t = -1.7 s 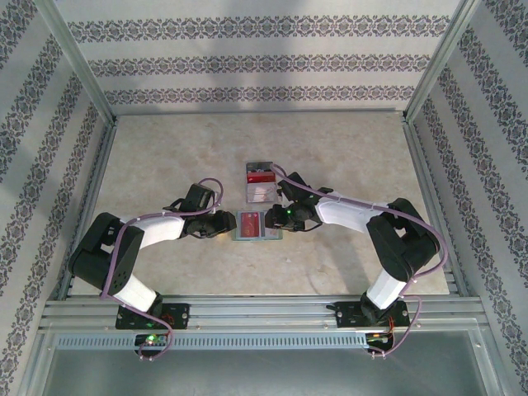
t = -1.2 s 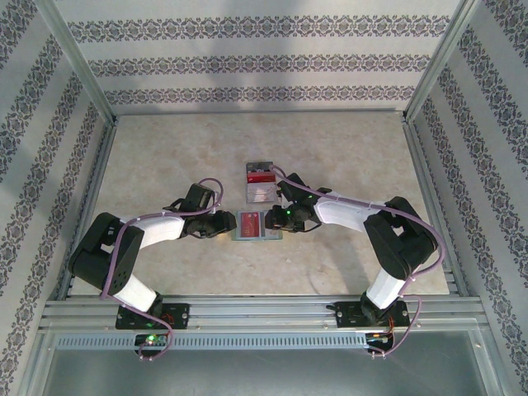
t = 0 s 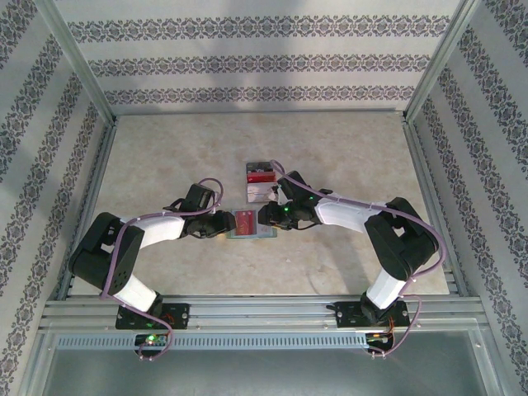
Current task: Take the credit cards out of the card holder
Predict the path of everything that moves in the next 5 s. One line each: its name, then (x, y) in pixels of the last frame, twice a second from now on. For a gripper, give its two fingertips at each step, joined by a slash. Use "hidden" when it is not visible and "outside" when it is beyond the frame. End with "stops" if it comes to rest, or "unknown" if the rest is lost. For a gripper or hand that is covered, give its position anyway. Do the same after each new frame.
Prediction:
teal card holder: (252, 224) (252, 224) (252, 224) (252, 224) (252, 224) (255, 223) (270, 224) (276, 224) stops
pale pink patterned card: (264, 223) (254, 222) (247, 222) (244, 222) (244, 222) (248, 222) (262, 223) (268, 224) stops
robot's left gripper: (228, 229)/(236, 226) (228, 229)/(236, 226) (212, 221)/(221, 218) (215, 223)/(223, 219) (224, 224)/(231, 221) (231, 223)/(235, 221) (249, 223)/(254, 222) (249, 218)/(252, 217) (259, 221)/(261, 221) stops
robot's right gripper: (260, 221)/(269, 224) (244, 220)/(252, 223) (239, 223)/(247, 226) (244, 214)/(253, 217) (292, 205)/(303, 210) (297, 208)/(309, 213) (293, 213)/(304, 217) (284, 212)/(293, 216) (278, 219)/(284, 221) (275, 219)/(279, 220) (275, 222)/(278, 223)

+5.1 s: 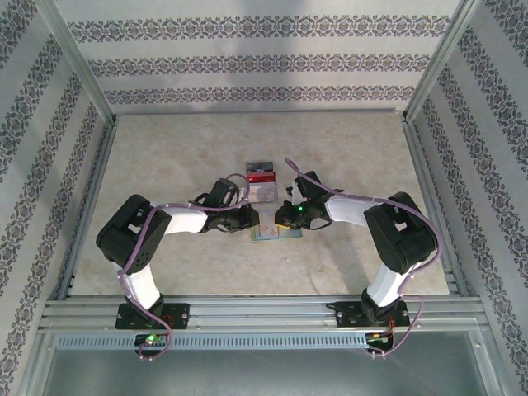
pale pink patterned card: (268, 224) (268, 224) (268, 224) (268, 224) (275, 222) (281, 221) (287, 214) (287, 199) (277, 196) (273, 204) (271, 203)
robot's left gripper: (258, 223)/(260, 222) (258, 223)/(260, 222) (258, 223)/(260, 222) (258, 223)/(260, 222) (258, 223)/(260, 222) (258, 223)/(260, 222) (252, 207)/(262, 205) (244, 183)/(256, 193) (254, 171)/(258, 194) (267, 185)/(267, 204) (267, 197)/(267, 198)
robot's right gripper: (275, 223)/(278, 224) (274, 223)/(279, 224) (274, 223)/(278, 225) (274, 222)/(276, 223) (277, 223)/(277, 223) (287, 221)/(287, 221) (296, 212)/(296, 213) (296, 195)/(296, 195) (286, 195)/(286, 195) (280, 202)/(280, 202) (279, 201)/(280, 197)

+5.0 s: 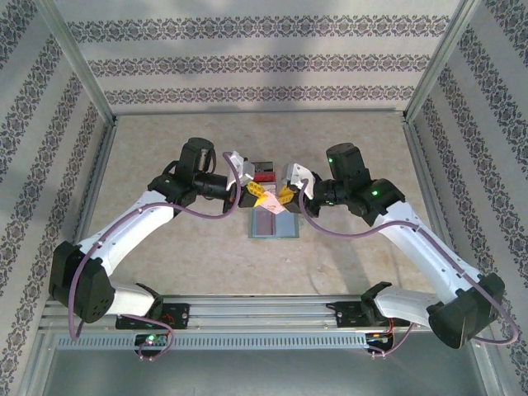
pale pink patterned card: (271, 203) (270, 203) (268, 198) (261, 191) stops
robot's left gripper: (267, 197)/(267, 198) (266, 198)/(266, 198) (262, 192)/(262, 207) (222, 195)/(237, 223) (185, 200)/(213, 218) (181, 200)/(209, 217) (182, 213)/(208, 233) stops
robot's right gripper: (279, 201)/(280, 197) (274, 203)/(275, 196) (274, 198)/(274, 198) (277, 186)/(277, 186) (265, 180)/(265, 180) (262, 184)/(262, 184) (259, 182)/(259, 182) (260, 186)/(260, 186) stops

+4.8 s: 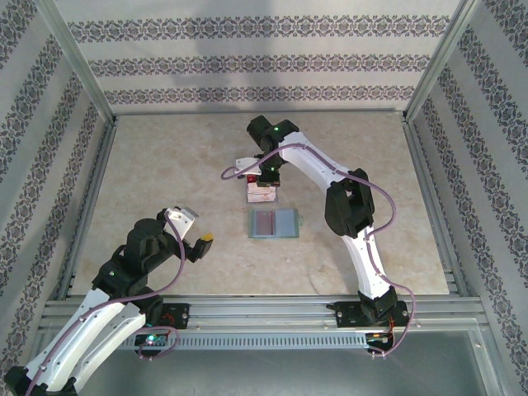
robot's left gripper: (185, 214)/(210, 234) (186, 215)/(211, 236) (186, 215)/(211, 236) (186, 216)/(211, 236) (187, 216)/(211, 236) (186, 216)/(211, 236) (186, 216)/(211, 236) (185, 214)/(212, 229) (215, 206)/(236, 204) (249, 216)/(260, 213) (254, 220)/(263, 218)
robot's right gripper: (262, 185)/(262, 185) (262, 186)/(262, 186) (261, 187)/(261, 184) (261, 187)/(261, 184) (262, 177)/(263, 172) (282, 192)/(294, 168) (310, 187)/(339, 177) (316, 206)/(339, 214) (309, 216)/(328, 228) (302, 213)/(319, 226) (298, 211)/(315, 224)

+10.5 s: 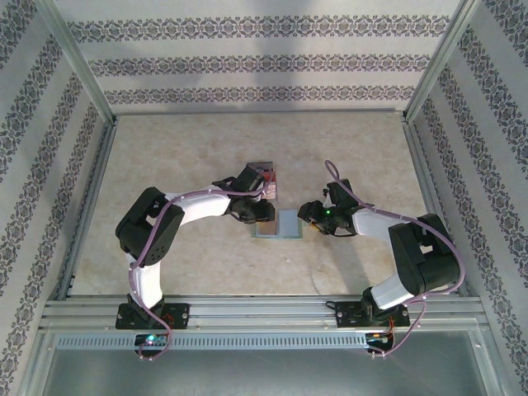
robot's left gripper: (266, 220)/(273, 219) (275, 225)/(282, 224) (278, 221)/(284, 220) (280, 216)/(287, 216) (284, 208)/(291, 207) (264, 198)/(274, 196) (257, 215)/(268, 213) (258, 219)/(268, 217) (259, 220)/(269, 219) (273, 215)/(281, 213) (282, 211)/(289, 210)
robot's right gripper: (298, 216)/(307, 224) (296, 216)/(306, 223) (287, 212)/(295, 217) (289, 208)/(296, 213) (294, 201)/(302, 208) (296, 210)/(305, 217) (289, 204)/(299, 211) (289, 205)/(299, 212) (288, 208)/(298, 215) (288, 210)/(297, 217) (297, 213)/(301, 217)

